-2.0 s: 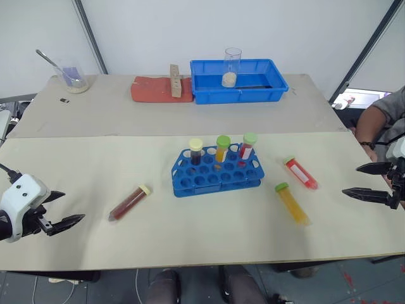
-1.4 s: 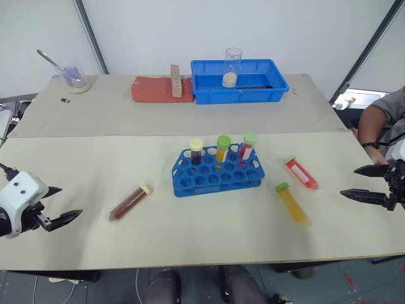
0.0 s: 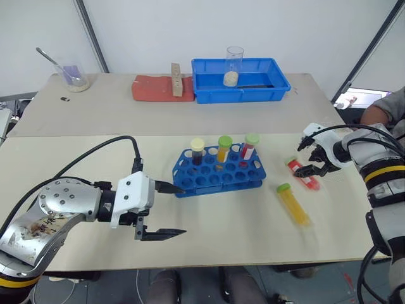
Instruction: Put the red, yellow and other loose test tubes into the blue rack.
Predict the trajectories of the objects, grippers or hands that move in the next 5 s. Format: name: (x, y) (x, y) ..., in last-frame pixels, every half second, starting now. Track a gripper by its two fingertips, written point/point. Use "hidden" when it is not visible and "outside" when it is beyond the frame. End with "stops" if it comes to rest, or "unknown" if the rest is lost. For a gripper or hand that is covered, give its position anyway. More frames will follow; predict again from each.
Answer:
red test tube with green cap: (301, 174) (302, 173) (310, 139) (272, 147) (253, 153) (254, 154) (254, 155) (256, 166) stops
left gripper: (187, 231)/(185, 191) (196, 229)/(194, 189) (194, 217)/(192, 177) (197, 211)/(196, 172) (197, 212)/(196, 172) (198, 210)/(195, 172) (199, 205)/(195, 169) (199, 205)/(195, 169) (192, 213)/(188, 177) (196, 230)/(196, 191) (200, 244)/(204, 201)
right gripper: (293, 175)/(308, 160) (294, 177)/(305, 165) (299, 142)/(311, 133) (262, 150)/(275, 143) (244, 156)/(257, 150) (245, 154)/(258, 151) (246, 155)/(259, 153) (243, 168)/(267, 158) (265, 199)/(287, 181) (275, 198)/(295, 184) (280, 199)/(299, 189)

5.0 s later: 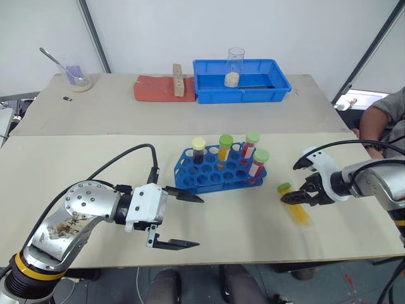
yellow test tube with green cap: (293, 204) (294, 206) (285, 208) (263, 189) (242, 171) (229, 163) (231, 170) stops
brown test tube with cream cap: hidden hidden hidden hidden hidden (130, 203) (130, 203) (130, 203) (130, 203) (132, 198) (131, 187)
left gripper: (200, 244)/(204, 201) (197, 234)/(198, 194) (190, 224)/(190, 186) (190, 217)/(187, 180) (189, 211)/(184, 174) (188, 205)/(181, 170) (177, 197)/(167, 167) (147, 189)/(137, 164) (143, 200)/(132, 178) (145, 197)/(136, 182) (145, 186)/(138, 175)
right gripper: (280, 199)/(299, 189) (282, 204)/(297, 193) (274, 208)/(284, 197) (254, 188)/(265, 180) (234, 168)/(247, 162) (220, 159)/(236, 154) (218, 179)/(235, 165) (214, 217)/(223, 188) (211, 215)/(217, 184) (210, 214)/(215, 183) (217, 212)/(224, 182)

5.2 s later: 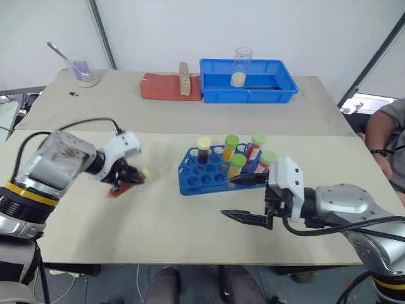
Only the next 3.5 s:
brown test tube with cream cap: (130, 182) (185, 160) (203, 159) (212, 163) (212, 165) (210, 168) (208, 172) (208, 172)
left gripper: (144, 181)/(139, 171) (198, 155)/(190, 145) (216, 153)/(207, 145) (224, 158)/(214, 149) (223, 160)/(212, 152) (215, 171)/(202, 157) (182, 191)/(168, 167) (137, 201)/(121, 175)
right gripper: (220, 211)/(228, 181) (242, 212)/(251, 183) (248, 214)/(258, 186) (251, 216)/(261, 188) (251, 213)/(263, 186) (254, 210)/(266, 183) (270, 204)/(279, 178) (297, 198)/(302, 171)

